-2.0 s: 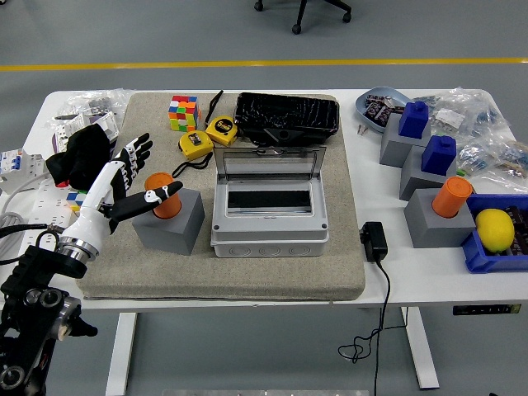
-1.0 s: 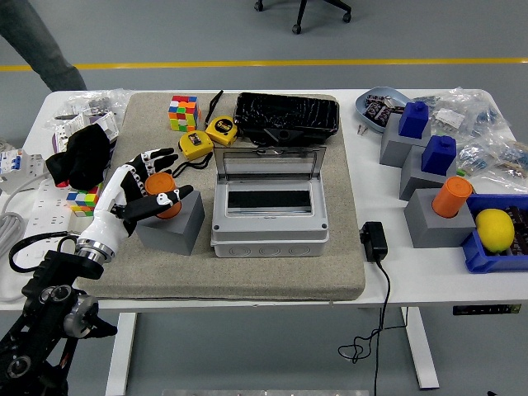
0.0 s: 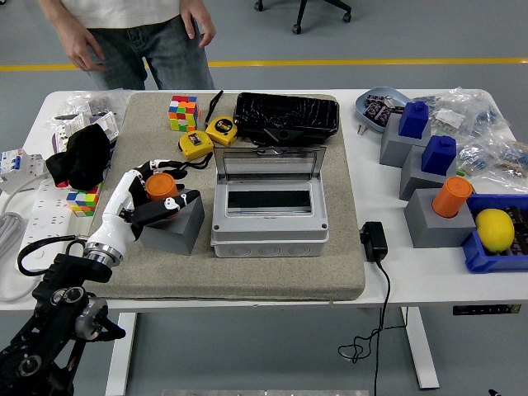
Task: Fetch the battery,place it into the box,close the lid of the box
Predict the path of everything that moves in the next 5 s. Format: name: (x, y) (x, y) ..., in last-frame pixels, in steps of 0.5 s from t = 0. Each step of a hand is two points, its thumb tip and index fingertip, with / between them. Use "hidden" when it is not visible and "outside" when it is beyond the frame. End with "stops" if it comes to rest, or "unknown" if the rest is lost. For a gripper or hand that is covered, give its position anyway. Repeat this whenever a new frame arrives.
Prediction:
orange cylinder battery: (163, 196) (160, 198) (156, 198) (154, 191) (155, 171) (188, 168) (260, 201) (275, 203) (270, 191) (269, 195) (268, 204)
left robot hand: (198, 193)/(183, 166) (198, 192)/(177, 180) (195, 186)/(173, 186) (194, 173)/(171, 177) (202, 155)/(175, 156) (245, 165)/(210, 153) (319, 214)/(281, 188) (332, 219)/(298, 185) (323, 203)/(291, 173) (319, 209)/(289, 180) (321, 217)/(295, 183)
human hand on the left: (103, 58)/(101, 69) (137, 32)/(134, 40) (176, 29)/(174, 37) (179, 38)/(178, 46) (179, 41)/(178, 49) stops
human hand on the right: (191, 36)/(201, 45) (244, 101)/(245, 115) (250, 148)/(246, 168) stops

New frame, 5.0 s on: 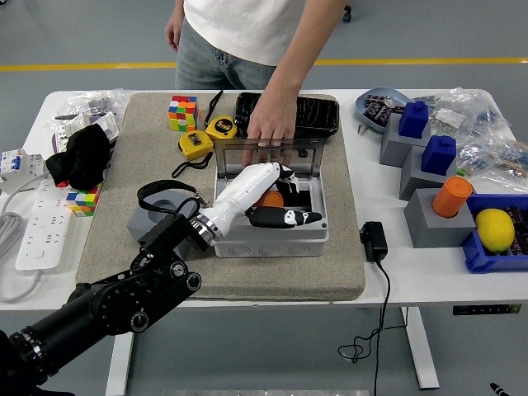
orange cylinder battery: (268, 204) (265, 204) (269, 204) (278, 203) (281, 202) (283, 203) stops
transparent box lid: (269, 158) (269, 157) (269, 157) (269, 157) (269, 159) (270, 175) (271, 196) stops
left robot hand: (321, 217)/(295, 183) (326, 209)/(317, 169) (319, 162)/(312, 134) (301, 166)/(287, 130) (296, 183)/(277, 139) (307, 217)/(290, 166) (303, 246)/(294, 195) (229, 150)/(217, 137) (94, 101)/(113, 103) (8, 120)/(16, 129) (33, 116)/(32, 114)
human hand on the left: (177, 43)/(177, 51) (177, 43)/(177, 51) (177, 43)/(177, 51) (176, 43)/(176, 52) (175, 45)/(176, 53) (174, 46)/(174, 53) (172, 46)/(172, 54) outside (26, 68)/(16, 77) outside outside
human hand on the right: (251, 146)/(246, 168) (251, 146)/(246, 168) (251, 146)/(246, 168) (251, 146)/(246, 168) (251, 146)/(246, 168) (251, 146)/(247, 168) (249, 143)/(248, 169) (243, 135)/(248, 165) outside outside outside

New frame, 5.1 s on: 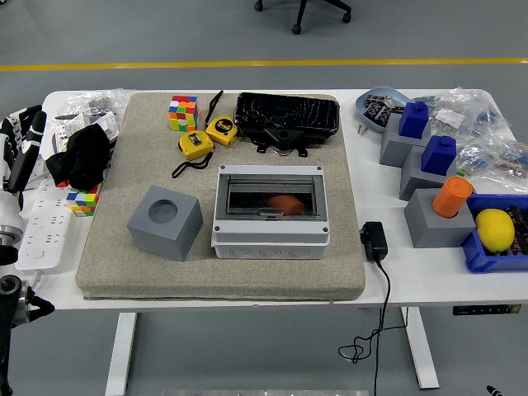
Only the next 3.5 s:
left robot hand: (41, 113)/(40, 107) (43, 117)/(53, 121) (45, 118)/(54, 123) (46, 118)/(54, 122) (47, 117)/(55, 122) (50, 118)/(58, 123) (54, 120)/(62, 123) (58, 120)/(64, 124)

